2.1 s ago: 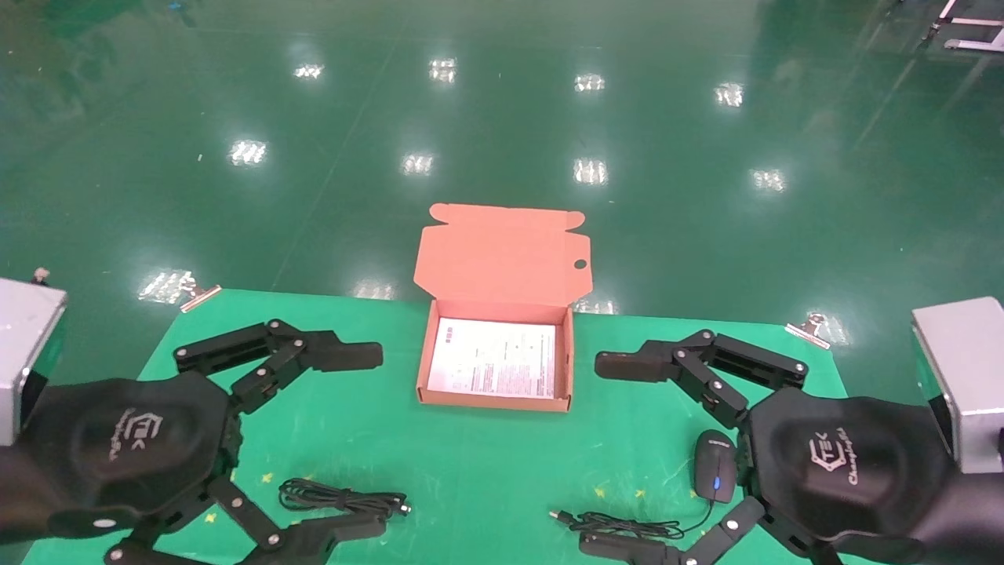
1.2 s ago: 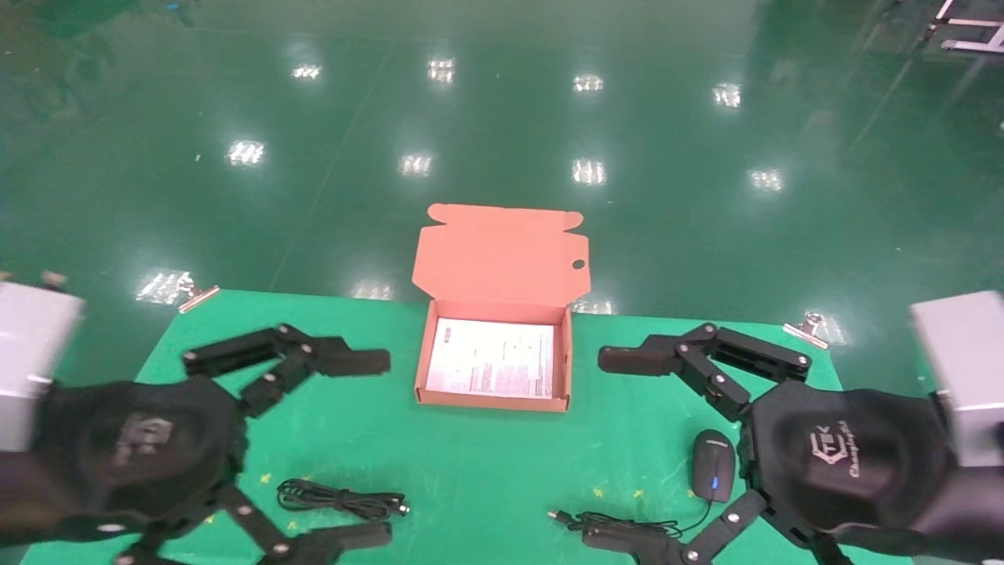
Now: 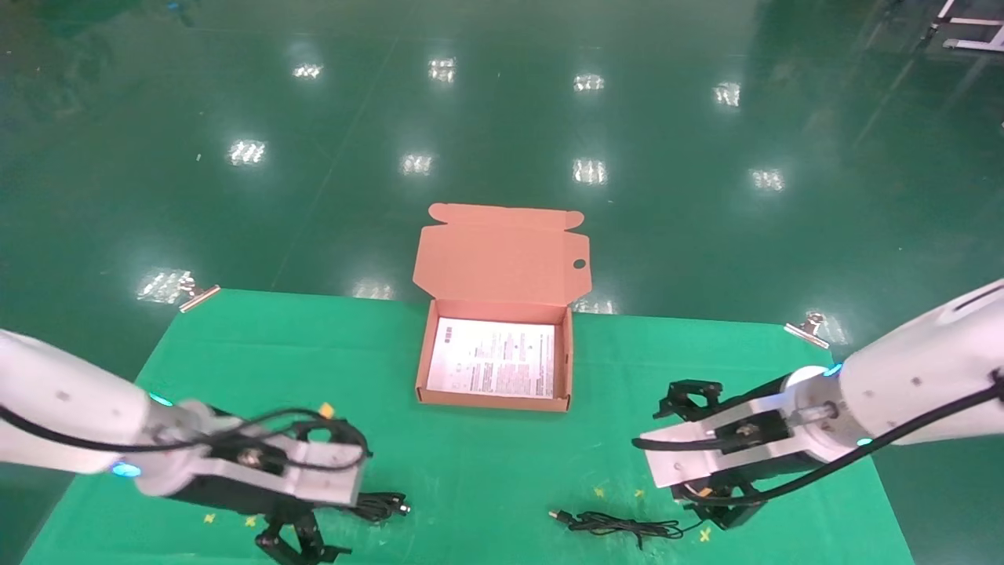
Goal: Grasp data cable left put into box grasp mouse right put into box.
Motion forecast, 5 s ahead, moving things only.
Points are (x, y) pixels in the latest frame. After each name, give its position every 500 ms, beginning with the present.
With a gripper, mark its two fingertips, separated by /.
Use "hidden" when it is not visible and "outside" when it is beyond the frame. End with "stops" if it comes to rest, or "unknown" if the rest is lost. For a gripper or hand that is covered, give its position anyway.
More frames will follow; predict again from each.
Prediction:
black coiled data cable: (344, 499) (344, 499) (344, 499) (344, 499) (344, 499) (344, 499) (347, 496) (350, 417) (353, 338) (361, 258) (378, 177)
black wired mouse: hidden (714, 466) (714, 466) (714, 466) (714, 466) (714, 466) (714, 466) (661, 392) (608, 319) (554, 251) (500, 191)
robot's left gripper: (346, 549)/(367, 472) (336, 541)/(355, 472) (335, 542)/(347, 477) (335, 538)/(343, 475) (335, 536)/(343, 477) (338, 529)/(344, 486) (342, 518)/(344, 498) (340, 508)/(342, 498) (332, 406)/(333, 397) (362, 264)/(362, 255) (366, 200)/(365, 191)
robot's right gripper: (687, 514)/(660, 442) (657, 519)/(637, 453) (639, 549)/(623, 482) (639, 553)/(625, 488) (640, 550)/(627, 490) (636, 542)/(626, 497) (631, 530)/(627, 510) (634, 509)/(633, 502) (654, 350)/(654, 344) (553, 164)/(554, 157) (494, 99)/(494, 92)

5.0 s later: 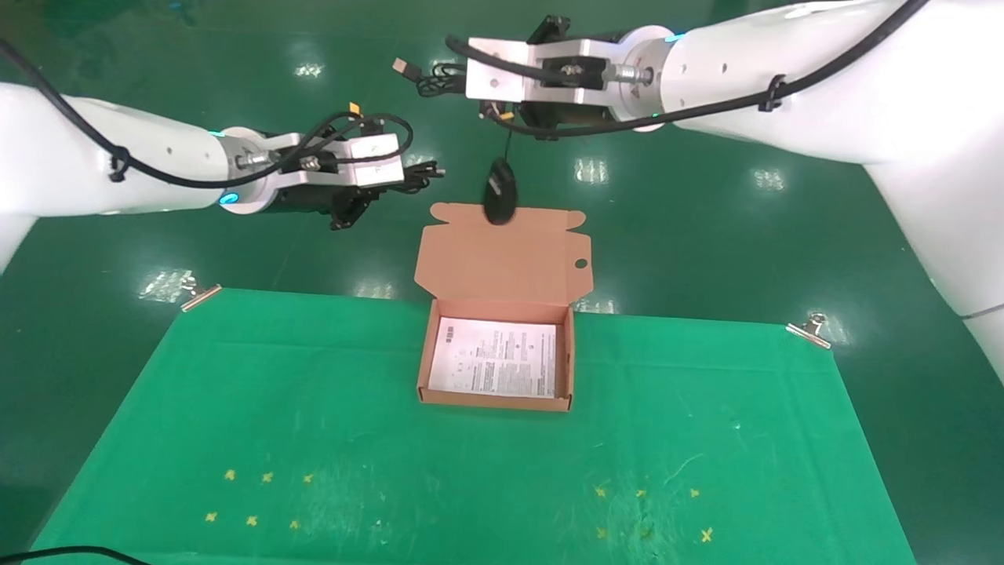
black coiled data cable: (378, 177) (352, 185) (326, 192) (311, 196) (311, 196) (311, 196) (311, 196) (316, 200) (346, 220) (419, 268) (470, 311)
black wired mouse: (500, 191) (496, 236) (492, 280) (478, 321) (471, 348) (475, 355) (462, 351) stops
robot's left gripper: (366, 200)/(365, 191) (327, 207)/(326, 198) (300, 215)/(298, 206) (299, 215)/(298, 206) (299, 215)/(298, 207) (299, 215)/(298, 207) (299, 215)/(298, 207) (299, 216)/(298, 207) (335, 237)/(334, 228) (420, 285)/(420, 277) (466, 320)/(467, 312)
robot's right gripper: (494, 99)/(494, 92) (481, 144)/(481, 137) (470, 211)/(469, 205) (458, 258)/(458, 253) (482, 307)/(483, 302) (491, 342)/(492, 338) (499, 350)/(500, 345) (505, 346)/(507, 340) (526, 330)/(533, 313) (603, 319)/(619, 277) (666, 343)/(688, 286)

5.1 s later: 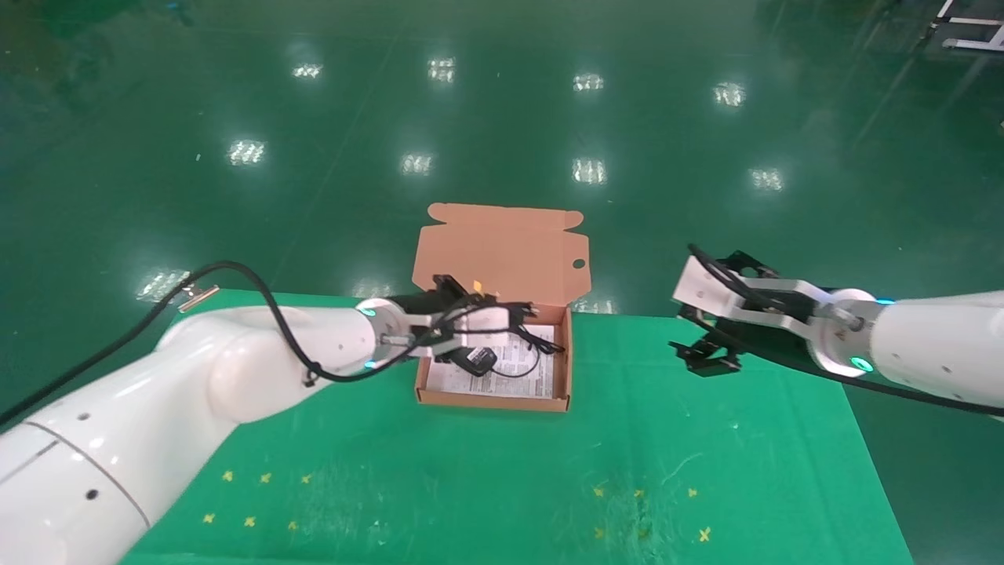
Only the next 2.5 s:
black coiled data cable: (479, 319) (488, 337) (485, 358) (485, 366) (485, 375) (485, 381)
robot's left gripper: (471, 324)/(471, 317) (478, 334)/(479, 326) (479, 340)/(481, 325) (475, 301)/(474, 268) (468, 347)/(457, 295) (472, 395)/(452, 337)
robot's right gripper: (674, 344)/(696, 286) (689, 339)/(712, 280) (690, 335)/(713, 275) (703, 303)/(723, 240) (686, 353)/(706, 291) (643, 424)/(665, 362)

